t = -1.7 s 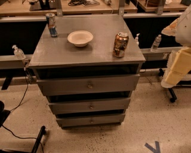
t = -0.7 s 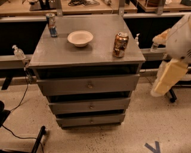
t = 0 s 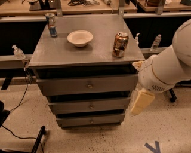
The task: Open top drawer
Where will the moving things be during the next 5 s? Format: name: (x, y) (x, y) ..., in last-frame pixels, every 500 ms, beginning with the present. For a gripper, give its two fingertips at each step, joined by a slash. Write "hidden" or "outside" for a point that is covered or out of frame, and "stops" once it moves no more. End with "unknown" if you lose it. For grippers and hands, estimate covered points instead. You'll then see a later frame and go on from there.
grey drawer with round knob: (88, 80) (88, 80) (88, 80) (88, 80) (88, 80) (88, 80) (88, 80) (88, 80) (88, 82) (88, 84) (89, 85)
white gripper with yellow fingers: (132, 64)/(132, 114) (130, 65)/(128, 113) (122, 67)/(122, 112) (112, 71)/(116, 111) (106, 71)/(112, 106) (103, 70)/(109, 101) (103, 72)/(108, 98) (103, 74)/(107, 97) (102, 78)/(108, 101) (101, 81)/(108, 105) (101, 82)/(108, 105)

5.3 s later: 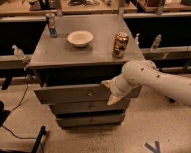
grey drawer with round knob: (89, 85) (89, 85) (89, 85) (89, 85) (89, 85) (89, 85) (89, 85) (89, 86) (89, 86) (89, 89) (89, 92)
white gripper with yellow fingers: (101, 82)/(108, 105) (101, 83)/(110, 108) (100, 76)/(110, 108) (99, 69)/(107, 105) (98, 68)/(103, 101) (97, 73)/(101, 100) (96, 76)/(100, 101) (97, 80)/(101, 103) (98, 83)/(102, 107) (97, 89)/(102, 112) (96, 94)/(102, 118)

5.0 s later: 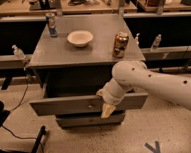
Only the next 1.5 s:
grey drawer with round knob: (89, 92) (89, 96) (89, 98) (89, 98)
white gripper with yellow fingers: (96, 94)/(102, 118) (97, 102)/(103, 124) (101, 97)/(107, 127) (104, 89)/(111, 128)

